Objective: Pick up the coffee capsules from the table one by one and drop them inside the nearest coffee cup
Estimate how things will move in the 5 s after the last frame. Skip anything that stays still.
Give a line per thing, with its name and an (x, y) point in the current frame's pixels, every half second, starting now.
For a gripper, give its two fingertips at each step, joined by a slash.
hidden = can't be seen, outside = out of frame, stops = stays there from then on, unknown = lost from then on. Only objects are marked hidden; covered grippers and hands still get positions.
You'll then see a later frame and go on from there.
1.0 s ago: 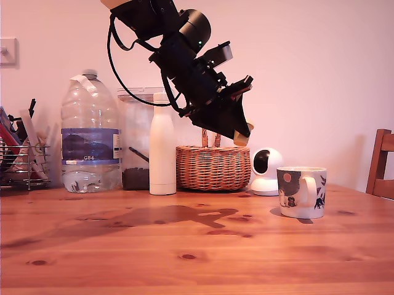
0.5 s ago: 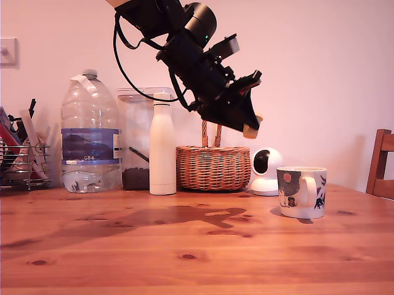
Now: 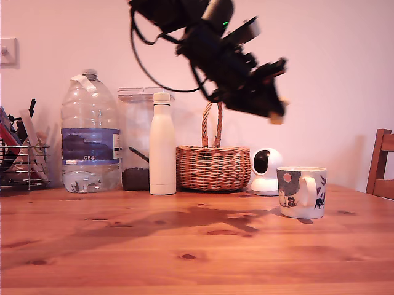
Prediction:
yellow coffee capsule: (278, 111) (299, 107) (297, 117) (296, 127) (295, 138) (296, 153) (295, 154) hidden hidden hidden hidden
gripper: (273, 115)/(283, 112) (292, 110)/(303, 108) (291, 108)/(302, 105) (290, 134)/(301, 132) (290, 143)/(301, 141) (292, 157)/(303, 155) (290, 158)/(304, 156) (286, 157)/(310, 154) (297, 149)/(300, 148) (293, 77)/(293, 76) (303, 61)/(304, 61)

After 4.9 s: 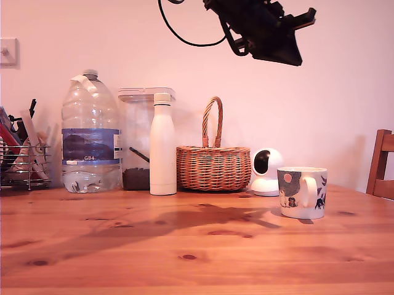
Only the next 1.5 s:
gripper: (301, 60)/(301, 60) (280, 9)/(280, 8) (202, 82)/(202, 82) (143, 100)/(144, 100)

